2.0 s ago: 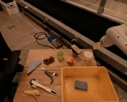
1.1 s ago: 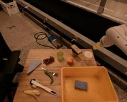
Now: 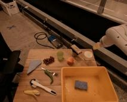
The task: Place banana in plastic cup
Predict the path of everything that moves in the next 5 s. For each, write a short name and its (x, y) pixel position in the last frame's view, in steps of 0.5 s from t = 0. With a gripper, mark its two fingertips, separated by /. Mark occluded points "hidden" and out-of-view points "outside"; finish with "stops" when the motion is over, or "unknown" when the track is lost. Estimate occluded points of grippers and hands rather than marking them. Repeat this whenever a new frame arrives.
robot's right gripper: (94, 48)/(106, 44) (94, 48)/(106, 44) (85, 50)/(95, 43) (72, 54)/(80, 45) (71, 55)/(78, 45) (65, 54)/(71, 43) (53, 60)/(57, 48) (48, 70)/(51, 57) (48, 70)/(51, 57) (41, 75)/(43, 62) (37, 83)/(38, 70)

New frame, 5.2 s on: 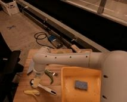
yellow banana: (32, 93) (32, 93) (32, 93) (32, 93) (32, 93) (32, 93) (32, 93) (32, 93) (33, 93) (31, 89) (35, 79)
robot's right gripper: (35, 87)/(36, 74) (34, 87)/(36, 74) (32, 88)/(32, 75) (26, 96)/(24, 83) (25, 100)/(22, 86) (26, 100)/(24, 87) outside/(26, 90) (28, 100)/(27, 94) (26, 97)/(26, 96) (24, 93)/(24, 92) (29, 82)/(28, 81)

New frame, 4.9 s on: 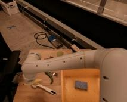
yellow banana: (33, 82) (43, 70) (49, 63) (50, 60) (54, 53) (57, 49) (58, 48) (57, 48) (56, 48) (56, 49) (57, 49)
robot's right gripper: (27, 85)/(27, 84) (37, 72)/(37, 71) (43, 63)/(43, 62) (43, 63)/(43, 62) (49, 54)/(49, 54) (55, 47)/(56, 46) (56, 46)/(56, 45) (56, 46)/(56, 45) (54, 46)/(54, 45) (53, 47)/(53, 46) (55, 46)/(55, 45)

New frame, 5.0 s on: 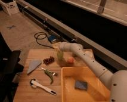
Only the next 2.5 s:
yellow banana: (57, 49) (58, 50) (58, 51) (59, 52) (60, 52) (61, 52)
robot's right gripper: (55, 46)/(55, 45) (56, 46)/(57, 46) (56, 48)/(57, 46) (55, 51)/(60, 45) (55, 52)/(61, 44) (55, 51)/(61, 43)

